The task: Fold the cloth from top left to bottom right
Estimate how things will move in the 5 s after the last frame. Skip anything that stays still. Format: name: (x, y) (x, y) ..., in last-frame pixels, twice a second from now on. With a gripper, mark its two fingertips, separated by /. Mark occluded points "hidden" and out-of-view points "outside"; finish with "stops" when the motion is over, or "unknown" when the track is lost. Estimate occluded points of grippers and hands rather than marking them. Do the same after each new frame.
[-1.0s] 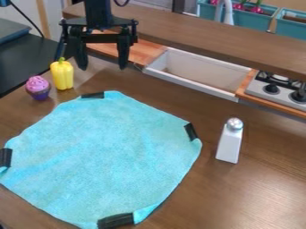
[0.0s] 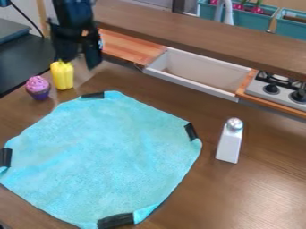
turquoise cloth with black tape: (99, 156) (99, 156) (99, 156) (99, 156) (99, 155) (100, 153) (100, 156) (101, 159) (101, 163) (100, 166) (99, 170)
black robot gripper: (66, 61)/(94, 68) (84, 66)/(98, 78) (90, 70)/(100, 83) (92, 80)/(101, 91) (92, 89)/(100, 100) (96, 95)/(101, 102) (98, 104)/(102, 108) (98, 113)/(103, 117) (99, 123)/(104, 126) (98, 145)/(101, 149) (96, 168)/(99, 172)

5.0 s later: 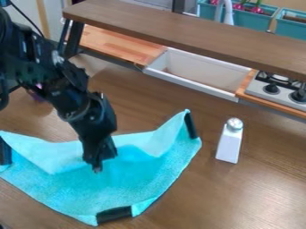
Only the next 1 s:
black robot gripper: (96, 168)/(99, 172) (94, 198)/(98, 203) (98, 169)/(106, 181)

